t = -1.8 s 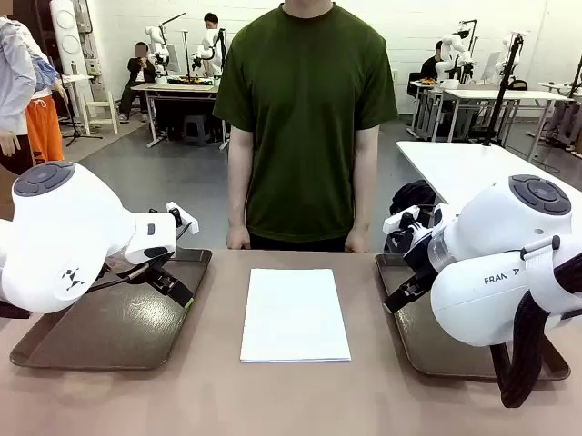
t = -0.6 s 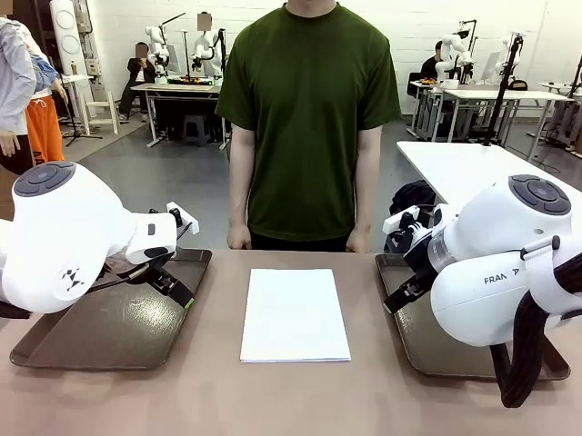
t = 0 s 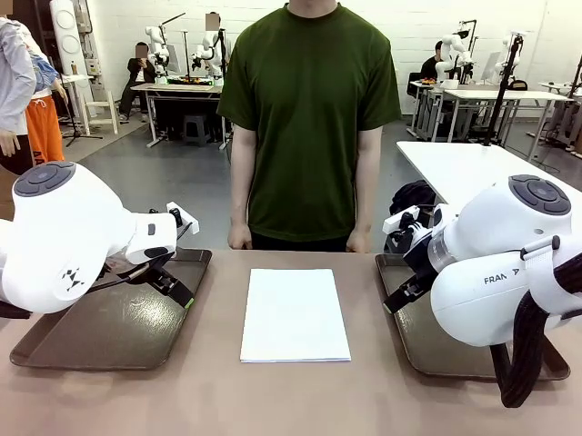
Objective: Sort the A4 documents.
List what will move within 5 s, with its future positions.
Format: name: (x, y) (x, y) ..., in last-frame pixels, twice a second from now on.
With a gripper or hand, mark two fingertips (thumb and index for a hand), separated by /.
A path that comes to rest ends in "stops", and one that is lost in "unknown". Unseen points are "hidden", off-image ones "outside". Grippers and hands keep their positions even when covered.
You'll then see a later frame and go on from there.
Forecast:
white A4 sheet: (295, 313) (295, 313) (295, 313) (295, 313) (295, 313) (294, 309) (290, 286) (286, 263) (276, 235) (275, 216) (282, 210)
hand on the left: (249, 249)/(243, 253) (249, 249)/(243, 253) (249, 249)/(243, 253) (249, 249)/(243, 253) (249, 249)/(243, 254) (252, 247)/(245, 253) (250, 240)/(242, 245) (247, 232)/(240, 237) (245, 220)/(237, 225) (252, 207)/(244, 212) (260, 202)/(251, 207)
hand on the right: (348, 251)/(356, 255) (348, 251)/(356, 255) (348, 251)/(355, 255) (347, 251)/(354, 255) (345, 251)/(352, 255) (335, 249)/(344, 254) (325, 241)/(337, 248) (315, 233)/(330, 243) (307, 221)/(322, 230) (316, 210)/(318, 218) (325, 207)/(320, 216)
robot's left gripper: (188, 303)/(159, 282) (188, 303)/(159, 282) (180, 258)/(153, 242) (137, 240)/(115, 223) (110, 218)/(88, 202) (104, 220)/(82, 204) stops
robot's right gripper: (419, 286)/(389, 307) (419, 286)/(389, 307) (427, 247)/(395, 263) (490, 215)/(459, 225) (511, 211)/(482, 218) (520, 221)/(492, 226) stops

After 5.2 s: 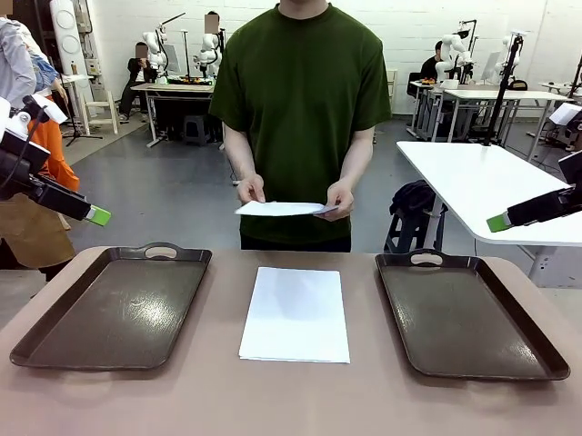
white A4 sheet: (285, 209) (286, 213) (291, 211) (300, 212) (302, 218) (299, 216) (297, 213) (293, 211) stops
hand on the left: (263, 202)/(254, 207) (171, 246)/(139, 264) (171, 247)/(138, 265) (180, 238)/(149, 254) (182, 237)/(153, 251) stops
hand on the right: (327, 206)/(322, 215) (321, 212)/(318, 219) (322, 211)/(325, 218) (331, 211)/(341, 216) (331, 210)/(344, 216) (329, 208)/(343, 213) (327, 205)/(342, 211) stops
robot's left gripper: (105, 219)/(82, 203) (105, 219)/(82, 203) (105, 219)/(82, 203) (105, 219)/(83, 203) (134, 209)/(113, 208) (199, 193)/(182, 216) (231, 181)/(217, 211) (253, 192)/(239, 223) (268, 193)/(257, 223) (269, 201)/(264, 215) (266, 206)/(266, 207)

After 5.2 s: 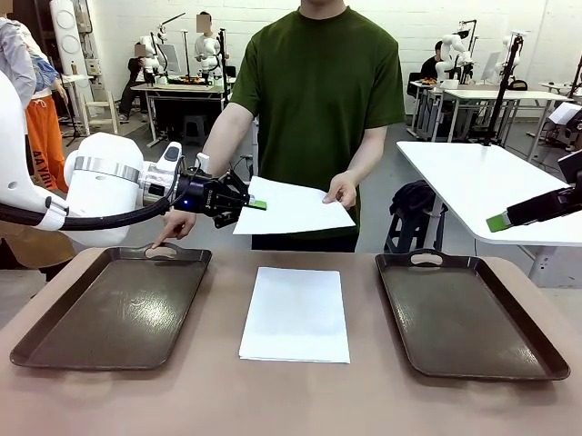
white A4 sheet: (291, 208) (288, 225) (274, 231) (258, 237) (242, 248) (196, 273) (158, 280) (144, 291) (139, 295) (134, 299) (133, 302)
hand on the left: (178, 238)/(152, 248) (178, 238)/(152, 249) (178, 238)/(153, 249) (178, 238)/(153, 249) (178, 237)/(153, 248) (179, 237)/(153, 248) (179, 237)/(154, 247) (179, 237)/(156, 246) (179, 236)/(156, 246) (179, 234)/(156, 244) (181, 229)/(159, 237)
hand on the right: (324, 202)/(341, 208) (335, 211)/(342, 219) (341, 237)/(346, 243) (346, 250)/(353, 254) (353, 249)/(359, 254) stops
robot's left gripper: (266, 207)/(266, 207) (267, 207)/(266, 207) (266, 208)/(266, 208) (265, 209)/(265, 209) (240, 217)/(240, 217) (187, 243)/(187, 244) (141, 254)/(141, 254) (120, 270)/(119, 270) (117, 269)/(117, 269) (120, 275)/(109, 279) (117, 267)/(90, 273)

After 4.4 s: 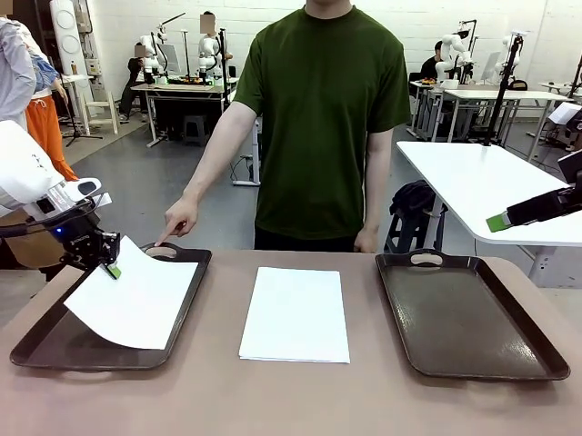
hand on the left: (178, 235)/(156, 245) (180, 230)/(159, 238) (182, 225)/(162, 231) (252, 235)/(246, 238) (245, 244)/(237, 248) (252, 246)/(245, 250) (255, 245)/(248, 250) (256, 244)/(249, 249) (257, 240)/(251, 245) (257, 235)/(253, 241) (260, 243)/(254, 247)
hand on the right: (356, 249)/(361, 254) (356, 249)/(362, 254) (357, 249)/(363, 254) (359, 249)/(365, 254) (355, 249)/(360, 254) (355, 249)/(360, 254) (355, 249)/(360, 254) (354, 247)/(360, 253) (347, 239)/(352, 244) (341, 231)/(345, 236) (332, 234)/(339, 242)
robot's left gripper: (118, 276)/(112, 278) (119, 268)/(93, 276) (117, 263)/(80, 270) (123, 263)/(86, 273) (120, 262)/(82, 271) (120, 262)/(82, 271) (140, 236)/(104, 238) (150, 220)/(116, 213) (130, 222)/(107, 213) (122, 217)/(100, 207) (122, 217)/(100, 207)

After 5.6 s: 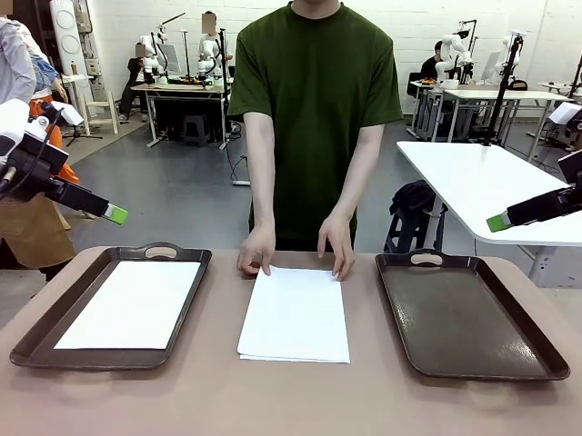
white A4 sheet: (296, 313) (286, 308) (277, 249) (273, 218) (272, 206) (271, 199) (270, 209) (273, 215) (278, 214) (280, 214) (284, 215)
hand on the left: (268, 273)/(256, 272) (251, 263)/(246, 266) (250, 223)/(241, 229) (251, 203)/(240, 210) (253, 197)/(242, 203) (255, 194)/(243, 199) (249, 200)/(237, 203) (246, 204)/(234, 207) (253, 202)/(240, 205) (259, 201)/(246, 204) (263, 201)/(250, 205)
hand on the right: (320, 257)/(334, 274) (324, 252)/(337, 270) (312, 224)/(326, 233) (309, 210)/(317, 216) (311, 203)/(308, 211) (312, 200)/(310, 207) (371, 227)/(388, 239) (425, 249)/(458, 262) (436, 255)/(470, 268) stops
robot's right gripper: (521, 219)/(492, 225) (521, 219)/(492, 225) (521, 219)/(492, 225) (521, 219)/(492, 225) (521, 219)/(492, 225) (521, 219)/(492, 225) (521, 219)/(492, 225) (521, 219)/(492, 225) (521, 219)/(492, 225) (492, 236)/(466, 221) (437, 250)/(421, 220)

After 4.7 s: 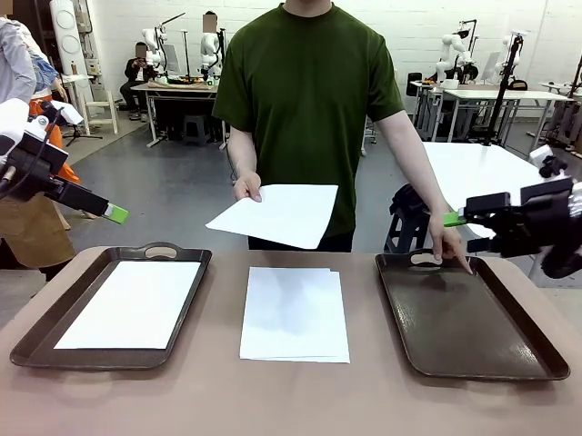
white A4 sheet: (281, 214) (286, 216) (287, 219) (288, 221) (288, 224) (289, 224) (290, 224) (290, 224) (289, 227) (293, 237) (297, 241)
hand on the left: (260, 201)/(247, 204) (265, 202)/(252, 205) (266, 202)/(253, 206) (267, 203)/(255, 207) (268, 204)/(256, 207) (269, 204)/(256, 208) (270, 204)/(257, 208) (270, 204)/(257, 207) (268, 206)/(255, 212) (265, 231)/(254, 237) (255, 248)/(247, 253)
robot's right gripper: (470, 245)/(447, 221) (416, 237)/(407, 204) (353, 252)/(347, 220) (330, 245)/(325, 213) (334, 241)/(330, 209) (319, 238)/(316, 205) (309, 230)/(307, 209) (307, 222)/(307, 217) (309, 220)/(309, 219) (306, 228)/(306, 227) (310, 219)/(310, 219)

